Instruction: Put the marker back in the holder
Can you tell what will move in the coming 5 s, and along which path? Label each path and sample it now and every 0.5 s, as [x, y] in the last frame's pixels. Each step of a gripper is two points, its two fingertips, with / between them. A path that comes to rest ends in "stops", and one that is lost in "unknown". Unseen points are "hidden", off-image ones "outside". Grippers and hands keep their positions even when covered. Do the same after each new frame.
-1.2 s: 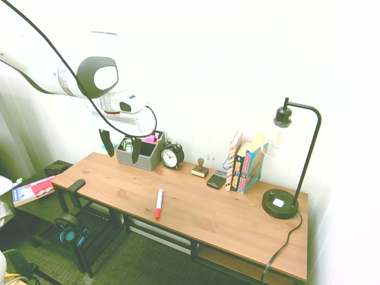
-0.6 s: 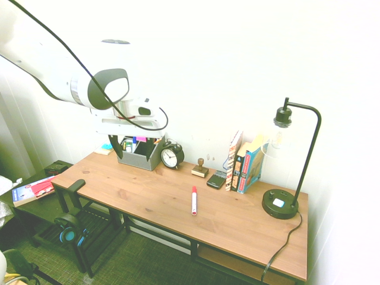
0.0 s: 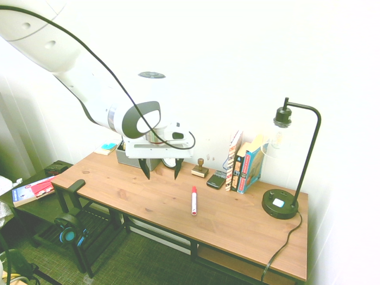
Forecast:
white marker with red cap: [194, 201] [194, 201] [194, 201] [194, 201] [194, 200] [188, 190] [148, 154] [122, 142] [124, 144] [136, 147] [138, 148]
gripper: [174, 176]/[150, 176] [196, 192]/[173, 191] [205, 200]/[183, 200] [205, 201]/[187, 201] [200, 204]/[190, 204] [195, 192]/[192, 192] [142, 149]/[140, 149] [116, 141]/[115, 141] [124, 144]/[122, 143] [134, 145]/[133, 145] [135, 145]/[134, 144]

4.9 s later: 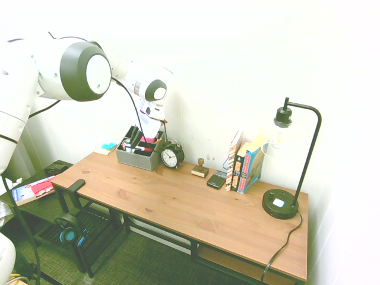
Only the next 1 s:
gripper: [134, 145]/[133, 144] [136, 146]/[135, 144] [138, 133]/[133, 128]

